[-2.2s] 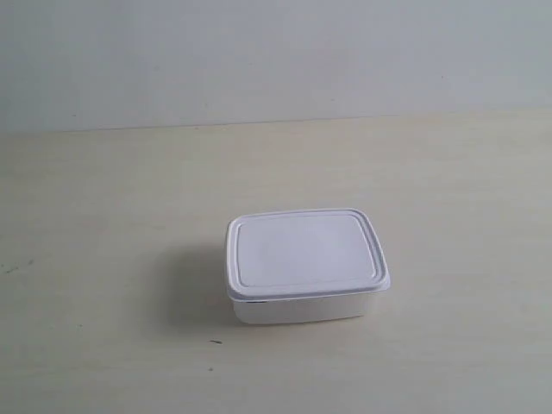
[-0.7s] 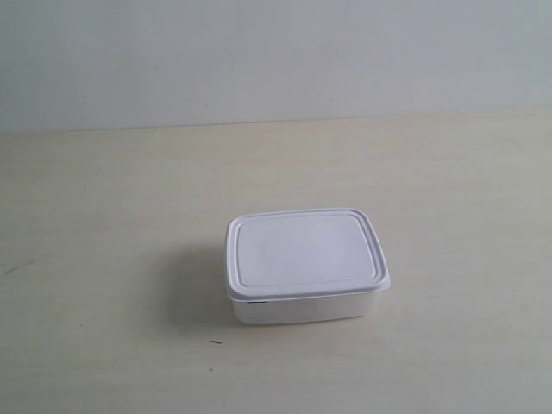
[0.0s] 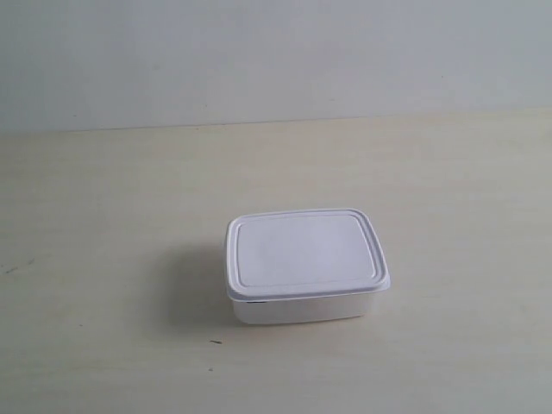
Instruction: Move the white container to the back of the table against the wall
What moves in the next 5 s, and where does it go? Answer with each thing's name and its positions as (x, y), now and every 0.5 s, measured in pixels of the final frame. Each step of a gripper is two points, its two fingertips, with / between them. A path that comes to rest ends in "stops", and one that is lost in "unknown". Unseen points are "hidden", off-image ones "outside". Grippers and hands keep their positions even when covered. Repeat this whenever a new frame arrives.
white lidded container: (307, 266) (307, 266) (307, 266) (307, 266) (307, 266) (307, 266) (307, 266) (307, 266) (307, 266) (305, 262) (302, 250)
robot's left gripper: outside outside outside outside outside (84, 235)/(85, 234) (223, 356)/(225, 356) (269, 355)/(270, 355) (258, 329)/(259, 329) (264, 315)/(265, 315) (258, 300)/(259, 300)
robot's right gripper: outside outside (496, 286)/(497, 286) (399, 318)/(400, 318) (382, 311)/(383, 311) (382, 311)/(383, 311) (389, 329)/(390, 328) (363, 321)/(364, 320) (372, 312)/(373, 311) (353, 301)/(354, 301) (341, 292)/(342, 291)

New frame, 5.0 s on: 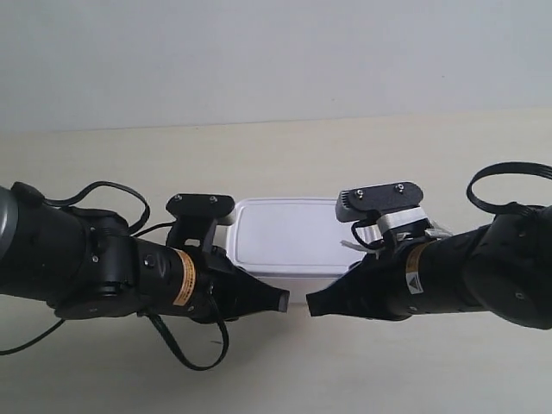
white lidded container: (302, 250) (301, 238) (302, 228) (303, 226) (302, 223) (303, 213) (304, 202) (307, 194) (304, 181) (304, 173) (305, 171)
robot's left gripper: (258, 300)/(259, 300) (265, 282)/(266, 282) (264, 267)/(265, 267) (266, 263)/(267, 263) (265, 264)/(266, 264) (271, 258)/(272, 258) (267, 238)/(268, 238) (273, 233)/(274, 234) (260, 219)/(261, 219) (261, 202)/(261, 202) (265, 202)/(266, 202)
robot's right gripper: (341, 292)/(342, 291) (337, 273)/(338, 272) (353, 266)/(354, 265) (352, 264)/(353, 264) (343, 267)/(344, 267) (343, 239)/(344, 239) (351, 233)/(353, 233) (340, 224)/(341, 224) (331, 206)/(332, 206) (327, 203)/(328, 203) (338, 200)/(339, 200)

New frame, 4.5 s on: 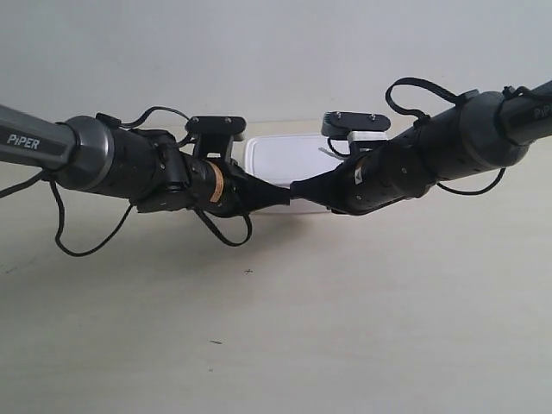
white lidded container: (304, 173) (305, 171) (306, 169) (307, 167) (308, 164) (307, 160) (306, 156) (304, 151) (302, 143) stops
robot's left gripper: (261, 202)/(261, 202) (265, 202)/(266, 202) (267, 199)/(268, 200) (262, 208)/(262, 208) (259, 204)/(259, 204) (261, 202)/(262, 202) (262, 192)/(263, 192) (238, 194)/(239, 194) (211, 210)/(212, 210) (178, 239)/(179, 239) (139, 258)/(140, 258)
robot's right gripper: (327, 203)/(328, 203) (338, 200)/(339, 200) (338, 199)/(339, 199) (336, 201)/(337, 201) (331, 197)/(332, 197) (327, 190)/(328, 190) (325, 192)/(326, 192) (319, 180)/(320, 180) (309, 160)/(310, 160) (303, 153)/(304, 152) (295, 169)/(296, 169)

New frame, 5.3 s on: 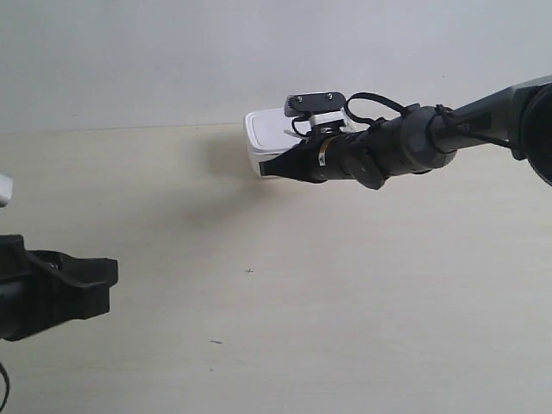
white lidded container: (300, 140) (298, 138) (298, 135) (298, 131) (298, 128) stops
robot's left gripper: (117, 269)/(118, 269) (94, 276)/(95, 276) (88, 276)/(89, 276) (87, 280)/(88, 280) (86, 278)/(87, 278) (86, 278)/(87, 278) (86, 278)/(87, 279) (89, 277)/(90, 277) (89, 277)/(90, 277) (89, 277)/(90, 277) (78, 281)/(79, 281)
robot's right gripper: (290, 164)/(291, 164) (284, 158)/(285, 158) (284, 159)/(285, 158) (286, 152)/(287, 152) (296, 149)/(297, 149) (295, 147)/(296, 147) (295, 147)/(296, 147) (294, 145)/(295, 144) (300, 154)/(300, 153) (303, 139)/(304, 139) (332, 154)/(333, 154)

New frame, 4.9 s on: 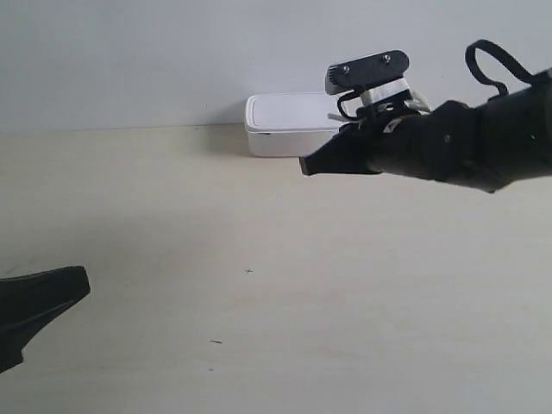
robot's left gripper: (87, 279)/(87, 279) (36, 289)/(36, 289) outside outside outside outside outside outside outside outside outside
robot's right gripper: (335, 148)/(336, 147) (334, 158)/(335, 158) (426, 182)/(427, 181) outside outside (544, 314)/(545, 312) (508, 375)/(508, 373) (504, 384)/(505, 383) (527, 340)/(528, 339) outside outside

